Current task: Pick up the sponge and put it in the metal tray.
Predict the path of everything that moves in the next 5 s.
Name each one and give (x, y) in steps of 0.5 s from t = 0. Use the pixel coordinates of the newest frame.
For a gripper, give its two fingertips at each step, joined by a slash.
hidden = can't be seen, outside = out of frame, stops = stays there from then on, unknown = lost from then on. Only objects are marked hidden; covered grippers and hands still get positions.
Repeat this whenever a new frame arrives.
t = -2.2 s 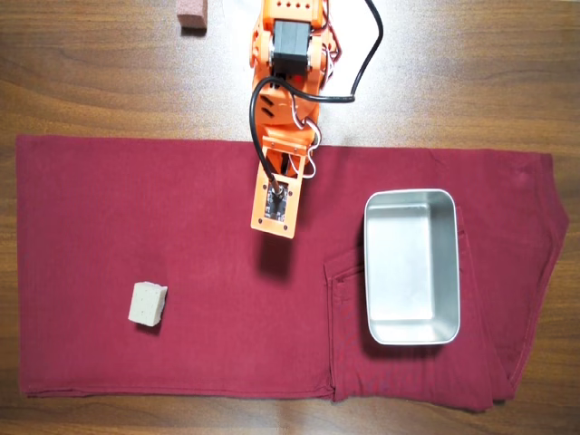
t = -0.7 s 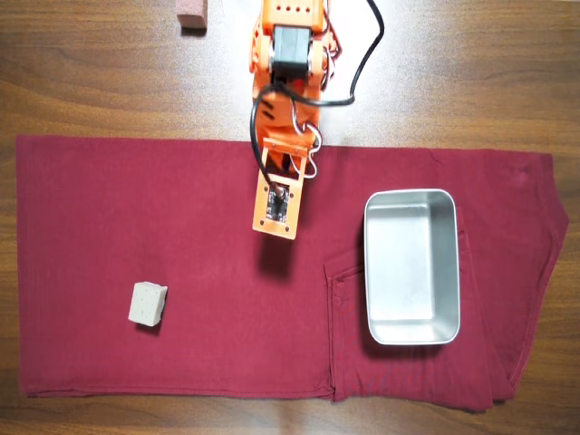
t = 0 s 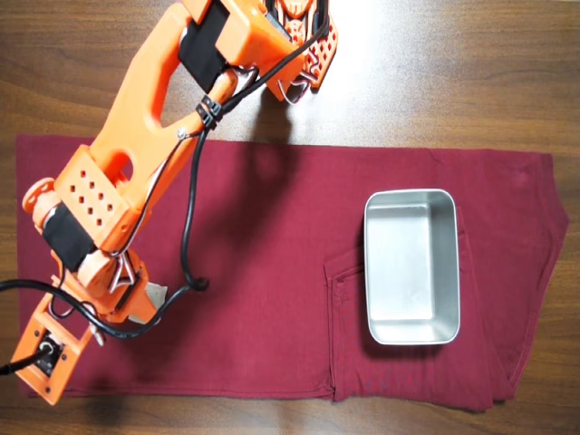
gray sponge: (148, 304) (148, 304) hidden hidden hidden hidden hidden hidden hidden (385, 270) (385, 270)
orange gripper: (111, 299)/(160, 321) (127, 305)/(173, 329) (138, 312)/(183, 331) (150, 318)/(193, 333) (161, 324)/(203, 335) (404, 263)/(442, 258) (394, 266)/(435, 262) (385, 270)/(429, 265) (382, 275)/(426, 272) (332, 290)/(356, 289) (293, 265)/(301, 265)

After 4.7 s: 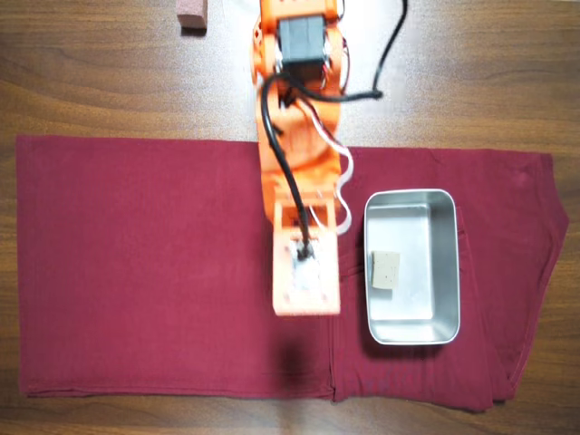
orange gripper: (298, 297)/(309, 297) (289, 243)/(296, 243) (288, 230)/(295, 230) (286, 219)/(294, 220) stops

